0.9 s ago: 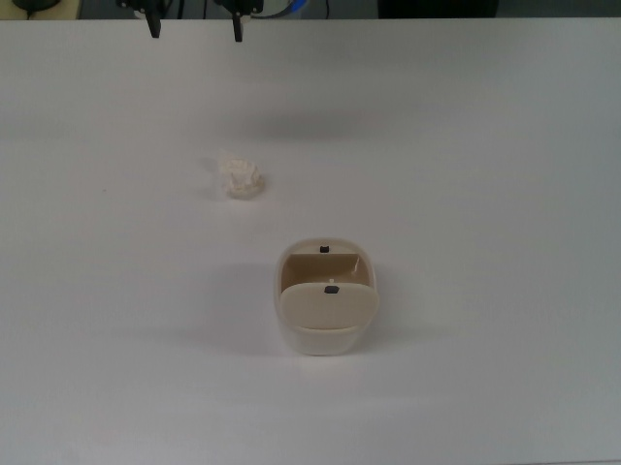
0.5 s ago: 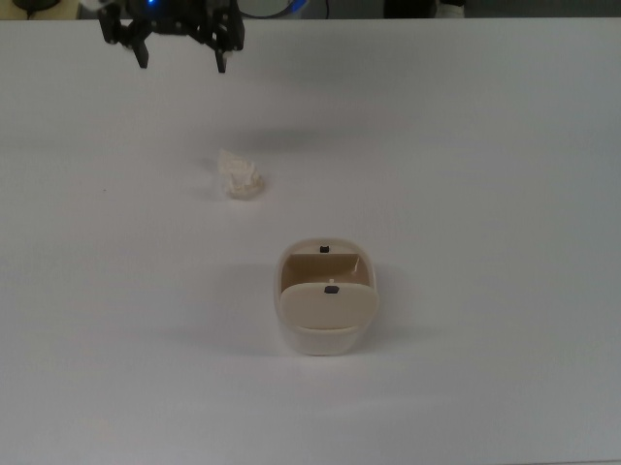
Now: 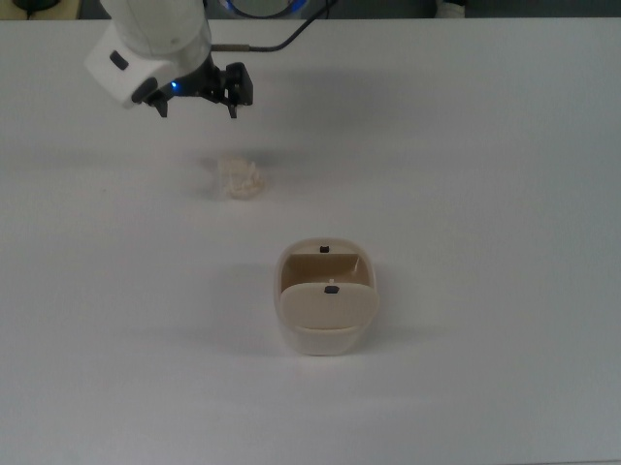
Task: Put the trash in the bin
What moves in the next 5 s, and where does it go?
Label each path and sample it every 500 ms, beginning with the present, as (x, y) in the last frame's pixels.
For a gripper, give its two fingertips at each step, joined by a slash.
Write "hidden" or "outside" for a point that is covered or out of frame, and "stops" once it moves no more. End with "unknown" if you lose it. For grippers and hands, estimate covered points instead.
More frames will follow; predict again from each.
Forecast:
crumpled white tissue: (242, 176) (242, 176) (242, 177) (239, 181) (246, 188) (275, 216) hidden hidden hidden hidden hidden
black two-finger gripper: (164, 116)/(234, 117) (202, 158)/(263, 155) (228, 179)/(262, 176) (243, 186)/(259, 184) (259, 186)/(271, 186) (294, 209)/(307, 212) (307, 269)/(341, 264) (251, 211)/(324, 204) (188, 61)/(269, 59) (181, 26)/(262, 28) (183, 32)/(264, 34)

